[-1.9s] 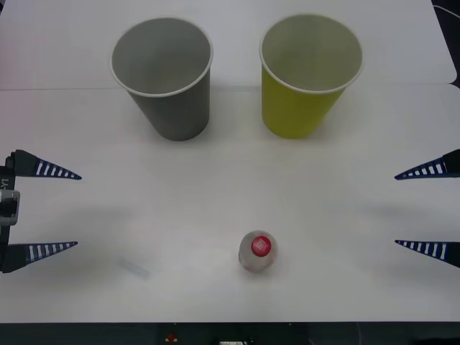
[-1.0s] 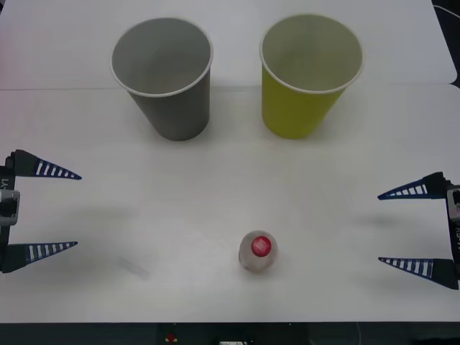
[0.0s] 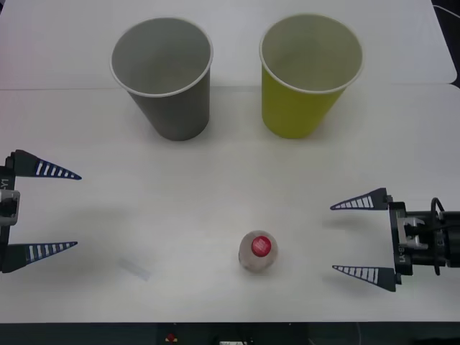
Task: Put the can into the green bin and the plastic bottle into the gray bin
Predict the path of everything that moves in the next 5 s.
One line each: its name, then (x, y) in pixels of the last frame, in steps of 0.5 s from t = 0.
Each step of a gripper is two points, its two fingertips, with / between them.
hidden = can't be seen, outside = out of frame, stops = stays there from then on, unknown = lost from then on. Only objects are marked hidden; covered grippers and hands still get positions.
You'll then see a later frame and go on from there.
plastic bottle with red cap: (258, 251) (258, 251) (258, 251) (258, 251) (259, 249) (259, 246) (266, 239) (284, 223) (303, 207) (313, 184) (312, 152)
robot's right gripper: (336, 265)/(334, 211) (308, 271)/(308, 218) (280, 278)/(282, 225) (255, 277)/(260, 225) (243, 269)/(249, 229) (244, 255)/(246, 242) (252, 252)/(254, 239) (281, 240)/(282, 227) (292, 219)/(294, 207) (295, 193)/(299, 182) (292, 165)/(298, 154)

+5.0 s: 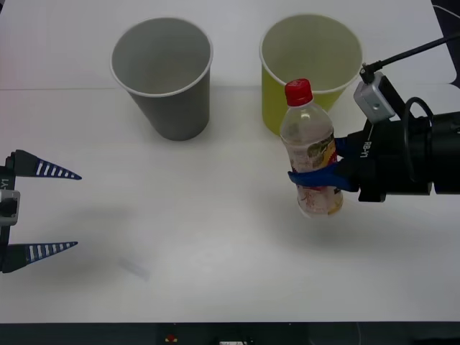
plastic bottle with red cap: (312, 152) (287, 109) (249, 60) (206, 25) (170, 18) (156, 24) (160, 46) (180, 97) (182, 90) (181, 88) (175, 100)
robot's right gripper: (292, 165)/(298, 154) (269, 126)/(275, 115) (232, 74)/(237, 63) (185, 29)/(193, 21) (150, 19)/(159, 12) (140, 24)/(149, 16) (134, 37)/(157, 13) (134, 38)/(166, 4) (180, 40)/(203, 2) (249, 77)/(255, 29) (327, 134)/(318, 80)

